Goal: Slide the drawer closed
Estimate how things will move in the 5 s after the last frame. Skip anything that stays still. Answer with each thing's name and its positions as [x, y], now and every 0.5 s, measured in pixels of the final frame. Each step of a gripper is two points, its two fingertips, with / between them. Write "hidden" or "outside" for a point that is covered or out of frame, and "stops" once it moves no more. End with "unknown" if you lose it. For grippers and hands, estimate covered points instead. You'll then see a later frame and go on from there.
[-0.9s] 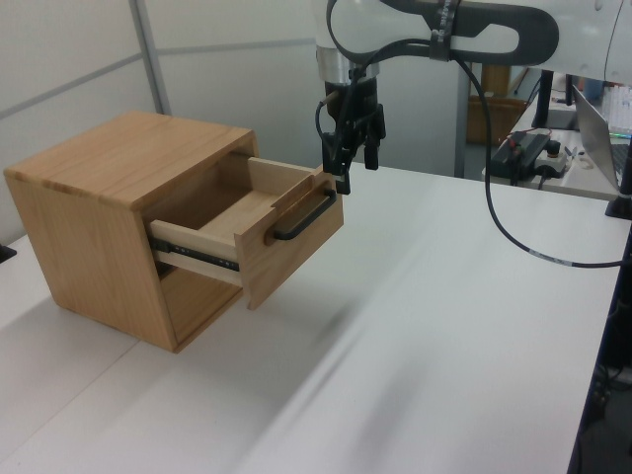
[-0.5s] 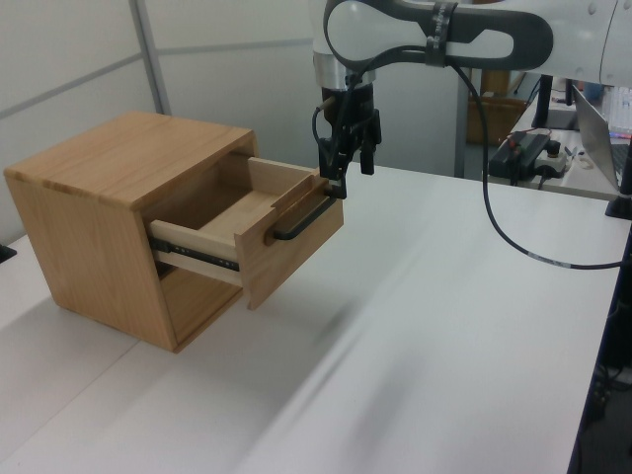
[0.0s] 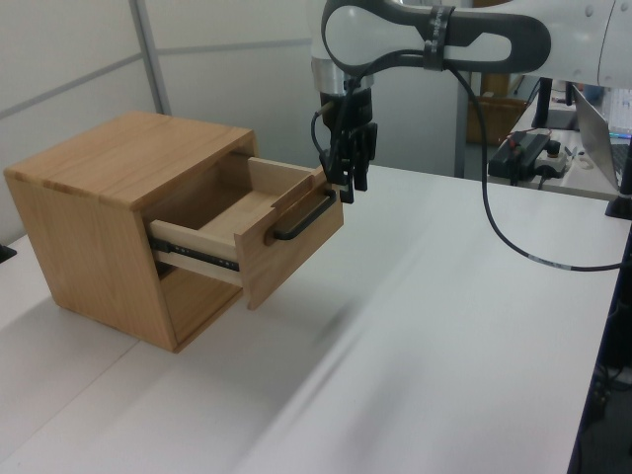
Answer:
wooden drawer with black handle: [251, 225] [251, 225] [249, 225] [230, 219] [210, 212] [192, 206] [178, 201] [172, 199] stops
gripper: [359, 192]/[346, 204] [343, 223]/[343, 223] [325, 234]/[325, 234] [297, 231]/[296, 231] [269, 230]/[269, 230] [239, 222]/[238, 222] [219, 215]/[219, 215] [212, 213]/[212, 213] [247, 223]/[247, 223] [293, 218]/[292, 218] [314, 204]/[299, 216]

